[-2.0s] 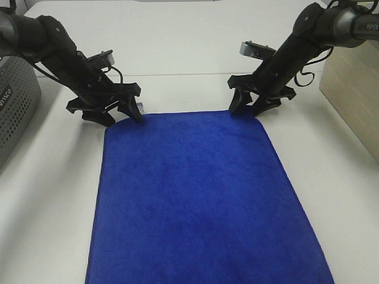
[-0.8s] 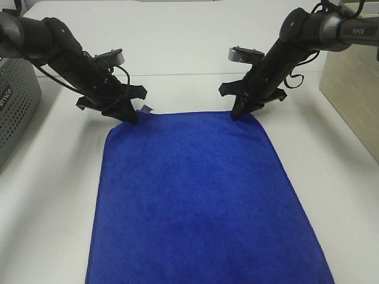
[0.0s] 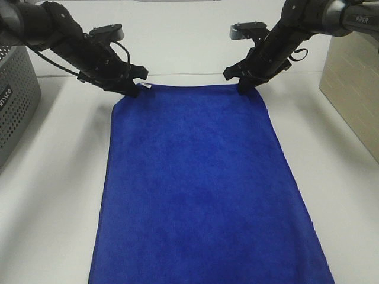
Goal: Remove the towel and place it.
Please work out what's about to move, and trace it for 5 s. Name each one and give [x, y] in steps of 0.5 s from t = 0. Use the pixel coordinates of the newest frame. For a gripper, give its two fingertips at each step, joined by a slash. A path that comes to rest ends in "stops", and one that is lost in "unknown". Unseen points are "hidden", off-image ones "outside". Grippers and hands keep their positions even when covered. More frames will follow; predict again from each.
blue towel: [201, 194] [199, 183] stops
left gripper: [134, 97]/[138, 95] [142, 67]/[145, 64] [153, 71]/[157, 67] [160, 73]/[163, 69] [160, 74]/[163, 70] [160, 74]/[163, 70] [159, 76]/[162, 72] [157, 79]/[160, 74] [156, 75]/[160, 70] [158, 67]/[161, 62] [156, 61]/[160, 54]
right gripper: [239, 92]/[242, 93] [235, 63]/[238, 67] [225, 64]/[228, 68] [223, 66]/[225, 69] [223, 64]/[225, 67] [222, 68]/[224, 72] [222, 73]/[224, 76] [223, 75]/[225, 79] [223, 74]/[228, 79] [224, 75]/[229, 81] [225, 78]/[230, 84]

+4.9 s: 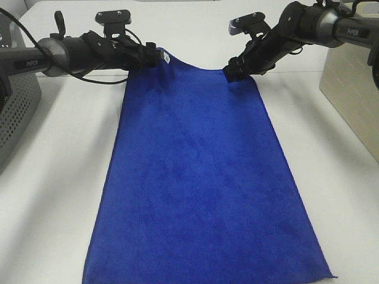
left gripper: [159, 62]/[162, 56] [149, 59]/[153, 51] [138, 56]/[143, 46] [139, 51]/[144, 42] [150, 51]/[156, 45] [147, 55]/[155, 51] [146, 51]/[154, 49] [145, 56]/[152, 55] [143, 62]/[149, 59] [135, 59]/[144, 58] [109, 53]/[129, 54]
right gripper: [225, 76]/[230, 82] [225, 83]/[230, 89] [225, 89]/[230, 96] [226, 94]/[230, 101] [226, 96]/[230, 102] [226, 92]/[230, 98] [227, 72]/[231, 78] [227, 66]/[231, 71] [227, 79]/[231, 84] [230, 79]/[237, 82] [240, 57]/[254, 58]

